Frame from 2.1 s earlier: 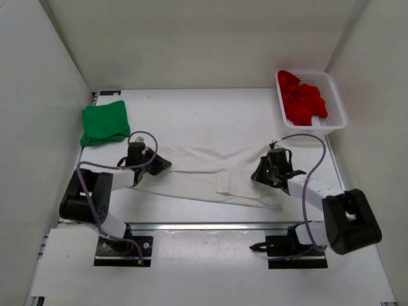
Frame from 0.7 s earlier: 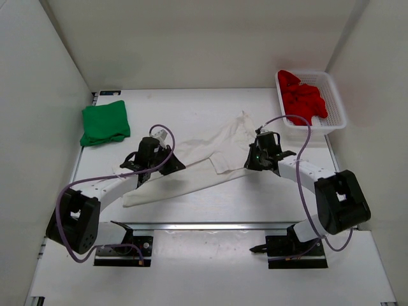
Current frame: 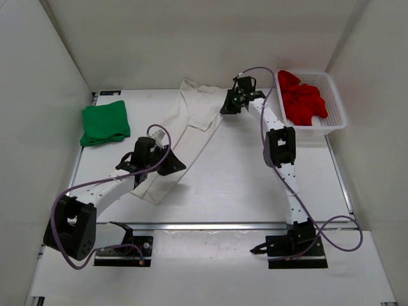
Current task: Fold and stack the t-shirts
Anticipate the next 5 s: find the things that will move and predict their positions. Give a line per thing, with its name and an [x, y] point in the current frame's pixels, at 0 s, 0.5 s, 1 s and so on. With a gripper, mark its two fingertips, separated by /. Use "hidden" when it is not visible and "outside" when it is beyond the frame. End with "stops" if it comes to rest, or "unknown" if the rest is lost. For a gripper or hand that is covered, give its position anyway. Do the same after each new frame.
white t-shirt: [182, 139] [182, 139] [182, 139] [192, 145] [201, 150] [201, 150] [201, 150] [202, 151] [204, 153] stops
robot's left gripper: [181, 168]/[185, 166] [168, 166]/[172, 163] [159, 162]/[164, 158] [167, 170]/[173, 167] [166, 190]/[173, 188] [167, 192]/[173, 191] [171, 192]/[172, 192] [170, 191]/[170, 191] [172, 193]/[172, 193] [170, 193]/[176, 190] [172, 193]/[178, 190]
robot's right gripper: [221, 111]/[221, 111] [208, 152]/[215, 152] [181, 172]/[183, 172] [218, 177]/[219, 177] [221, 196]/[227, 195] [209, 204]/[218, 200] [212, 212]/[220, 206] [219, 207]/[219, 207] [228, 215]/[230, 214] [217, 210]/[222, 207] [208, 209]/[210, 207]

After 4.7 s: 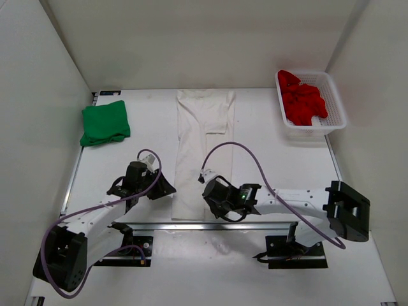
white t-shirt: [205, 154] [205, 154] [205, 154] [204, 159] [205, 164] [205, 164] [205, 164] [205, 164] [205, 164] [216, 166] [218, 165]
robot's left gripper: [170, 192]/[176, 190] [173, 193]/[179, 191] [173, 195]/[179, 193] [174, 195]/[179, 193] [176, 194]/[180, 193] [174, 180]/[182, 176] [180, 132]/[183, 130] [184, 145]/[186, 144] [189, 151]/[192, 150] [195, 158]/[198, 157] [204, 160]/[207, 159]
robot's right gripper: [213, 210]/[215, 208] [206, 211]/[209, 207] [205, 207]/[207, 205] [205, 212]/[205, 212] [208, 223]/[209, 221] [227, 187]/[227, 187] [227, 175]/[227, 175] [227, 137]/[232, 138] [229, 135]/[229, 135] [244, 157]/[250, 159] [246, 110]/[246, 110]

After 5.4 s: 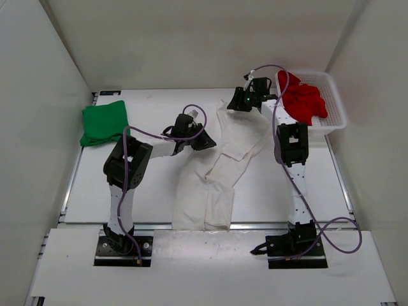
white t-shirt: [218, 165] [218, 165] [218, 165] [218, 165] [218, 165] [218, 165] [218, 165] [218, 165] [214, 165] [209, 164] [204, 163]
robot's left gripper: [213, 145]/[216, 143] [211, 145]/[213, 143] [211, 142]/[214, 141] [210, 143]/[212, 142] [211, 142]/[213, 141] [209, 141]/[211, 139] [207, 140]/[209, 138] [205, 139]/[207, 137] [206, 139]/[208, 137] [188, 135]/[189, 133] [194, 126]/[196, 124]
robot's right gripper: [228, 107]/[233, 107] [223, 100]/[227, 101] [222, 104]/[224, 105] [223, 103]/[226, 104] [223, 106]/[224, 106] [230, 106]/[230, 106] [235, 104]/[236, 105] [236, 93]/[236, 93] [235, 118]/[235, 118] [230, 159]/[240, 161] [230, 136]/[230, 136]

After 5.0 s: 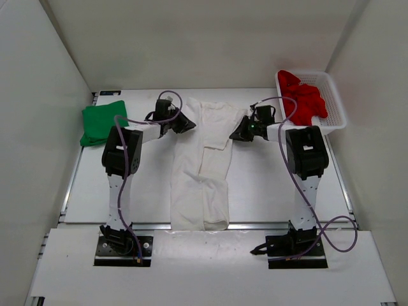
white t-shirt: [204, 163] [211, 146] [211, 145] [211, 145] [211, 145] [211, 145] [211, 145] [211, 147] [211, 147] [212, 147] [214, 136]
robot's left gripper: [193, 126]/[195, 124] [196, 108]/[199, 105] [168, 103]/[183, 96] [176, 176]/[179, 174] [174, 187]/[181, 185] [181, 195]/[188, 193] [183, 199]/[190, 198] [186, 205]/[189, 204] [188, 208]/[189, 208] [181, 199]/[181, 199] [191, 150]/[191, 150]
robot's right gripper: [230, 137]/[230, 137] [233, 94]/[239, 98] [225, 94]/[231, 94] [233, 177]/[233, 177] [230, 196]/[230, 196] [231, 188]/[237, 188] [234, 200]/[237, 201] [234, 203]/[234, 203] [235, 204]/[235, 204] [234, 202]/[234, 202] [240, 151]/[240, 151]

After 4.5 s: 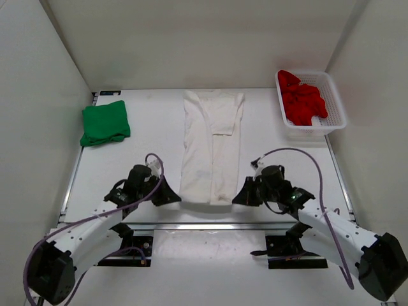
white t-shirt: [212, 147] [214, 137] [215, 131] [214, 131] [214, 131] [214, 131] [215, 134] [216, 140] [216, 142] [212, 149] [210, 154]
robot's left gripper: [181, 199]/[181, 199] [191, 150]/[191, 150] [190, 142]/[190, 142] [190, 133]/[196, 130] [178, 172]/[187, 168] [189, 170]/[192, 168] [189, 159]/[189, 159] [183, 178]/[191, 173] [191, 177]/[191, 177] [187, 186]/[187, 186] [185, 188]/[185, 188]
robot's right gripper: [234, 201]/[234, 201] [240, 151]/[240, 151] [236, 137]/[236, 137] [235, 137]/[235, 137] [239, 169]/[242, 169] [239, 160]/[241, 161] [236, 160]/[236, 160] [240, 189]/[246, 191] [239, 184]/[245, 186] [234, 190]/[240, 192] [233, 195]/[236, 196]

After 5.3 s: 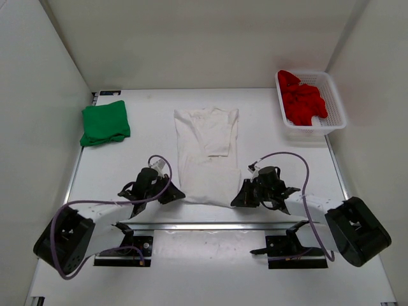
white t-shirt: [208, 157] [206, 149] [209, 134] [209, 126] [210, 125] [211, 124] [212, 122] [211, 118] [189, 110] [110, 121] [107, 122]
robot's left gripper: [184, 195]/[185, 195] [182, 164]/[182, 164] [186, 118]/[186, 118] [171, 116]/[181, 107] [176, 137]/[188, 131] [178, 139]/[189, 133] [181, 129]/[193, 122] [197, 117]/[197, 117] [169, 90]/[170, 89] [112, 136]/[121, 119] [194, 146]/[211, 144]
robot's right gripper: [231, 204]/[231, 204] [232, 162]/[232, 162] [228, 104]/[228, 104] [228, 99]/[234, 102] [211, 100]/[211, 100] [201, 116]/[201, 116] [203, 99]/[206, 101] [219, 66]/[225, 64] [247, 136]/[252, 138] [235, 167]/[240, 168] [253, 147]/[253, 147]

